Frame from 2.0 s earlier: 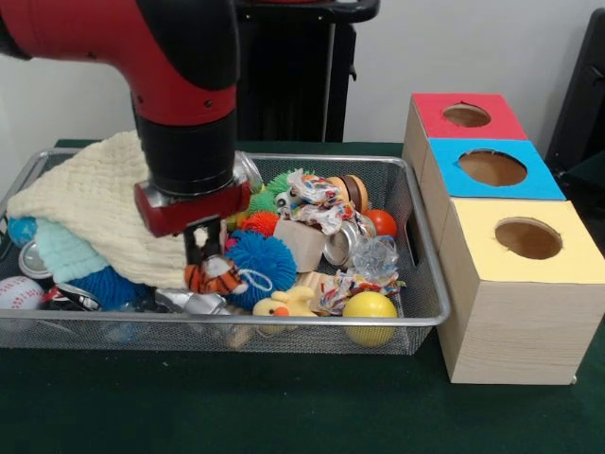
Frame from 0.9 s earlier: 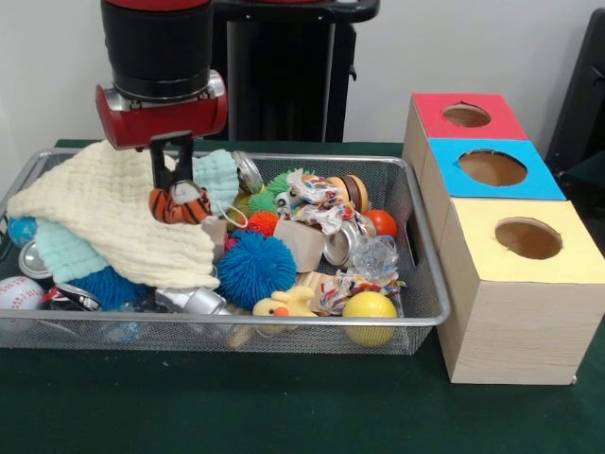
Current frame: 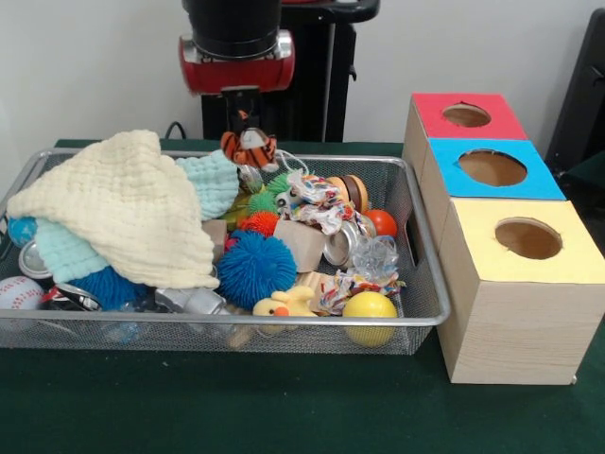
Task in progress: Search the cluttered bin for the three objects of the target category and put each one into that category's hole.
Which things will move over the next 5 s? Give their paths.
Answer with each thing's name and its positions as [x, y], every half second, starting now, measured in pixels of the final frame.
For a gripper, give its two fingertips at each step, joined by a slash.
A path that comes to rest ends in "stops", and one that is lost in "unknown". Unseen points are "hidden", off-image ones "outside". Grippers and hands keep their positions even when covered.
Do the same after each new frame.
orange striped plush tiger: [249, 149] [286, 126] [315, 106] [350, 89] [401, 76] [419, 80] [418, 83] [423, 76] [438, 43] [443, 36] [445, 47]
gripper: [237, 144]/[237, 144] [278, 118]/[277, 118] [304, 99]/[303, 99] [347, 79]/[347, 79] [399, 70]/[399, 70] [412, 75]/[412, 75] [409, 82]/[409, 82] [416, 73]/[415, 73] [432, 29]/[431, 29] [436, 27]/[436, 27] [437, 41]/[437, 41]

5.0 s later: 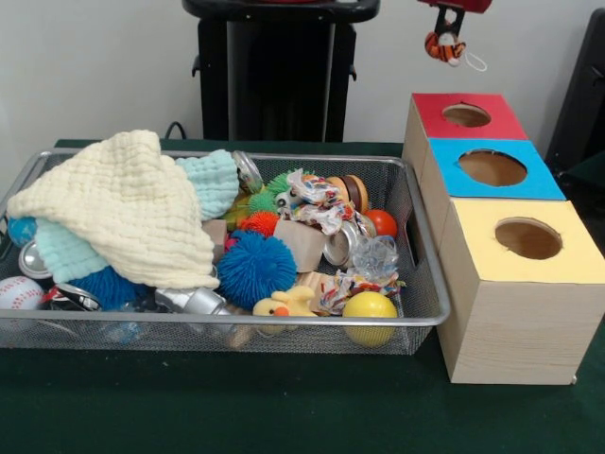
orange striped plush tiger: [445, 47] [447, 53] [446, 59] [443, 68] [442, 74] [441, 79] [443, 82] [451, 81] [469, 79] [481, 85] [458, 96]
gripper: [437, 42]/[437, 42] [440, 48]/[440, 48] [439, 51]/[439, 51] [433, 65]/[433, 65] [435, 68]/[434, 68] [432, 78]/[432, 78] [434, 77]/[433, 77] [444, 77]/[444, 77] [465, 74]/[464, 74] [471, 80]/[470, 80] [447, 90]/[446, 90]

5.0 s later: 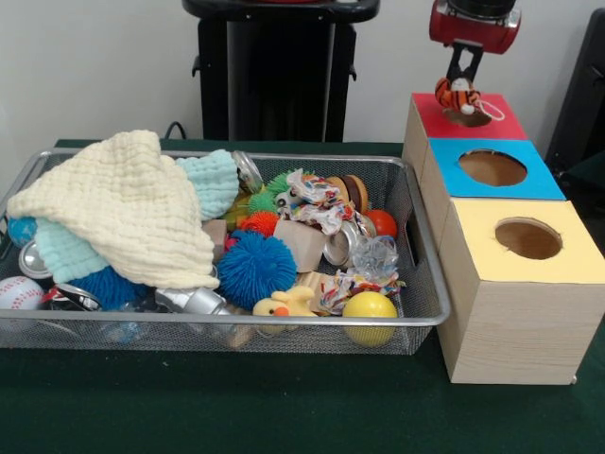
orange striped plush tiger: [458, 96] [443, 107] [458, 113] [462, 113] [462, 111] [463, 105] [466, 98] stops
gripper: [450, 89]/[450, 88] [436, 101]/[436, 101] [449, 107]/[449, 106] [453, 107]/[453, 107] [452, 104]/[452, 104] [455, 96]/[454, 96] [458, 91]/[457, 91] [459, 90]/[459, 89] [474, 92]/[445, 86] [474, 92]/[445, 86] [458, 89]/[458, 89]

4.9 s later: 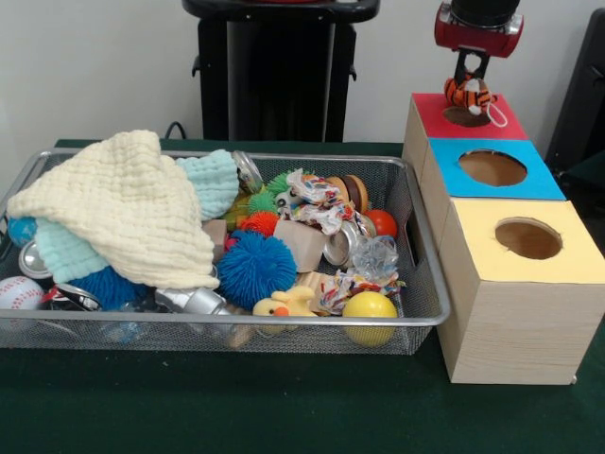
orange striped plush tiger: [469, 95] [469, 95] [471, 99] [471, 107] stops
gripper: [462, 90]/[455, 88] [458, 89]/[458, 89] [458, 93]/[458, 93] [460, 104]/[460, 104] [454, 113]/[454, 113] [469, 115]/[439, 110] [472, 112]/[442, 108] [479, 101]/[450, 96] [485, 100]/[455, 95] [483, 101]/[453, 97] [484, 89]/[454, 85]

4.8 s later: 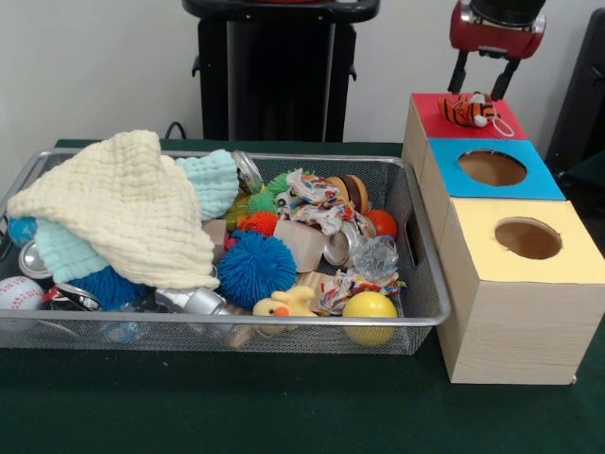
gripper: [483, 93]/[453, 89] [485, 76]/[459, 73] [471, 71]/[471, 71] [472, 75]/[472, 75] [469, 95]/[469, 95] [466, 100]/[466, 100] [465, 101]/[465, 101] [461, 101]/[461, 101] [466, 104]/[466, 104] [467, 105]/[467, 105] [463, 113]/[463, 113]

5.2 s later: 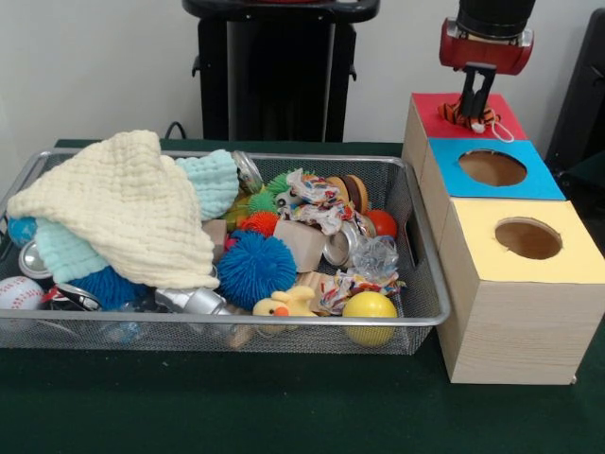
orange striped plush tiger: [469, 114] [470, 113] [471, 113] [471, 113] [471, 113] [475, 110] [478, 100] [479, 100] [476, 103] [476, 105] [478, 108]
gripper: [463, 115]/[463, 115] [460, 128]/[460, 128] [460, 131]/[460, 131] [460, 131]/[460, 131] [461, 130]/[461, 130] [464, 120]/[464, 120] [471, 106]/[471, 106] [473, 105]/[473, 105] [468, 106]/[468, 106] [461, 106]/[461, 106] [456, 106]/[456, 106]

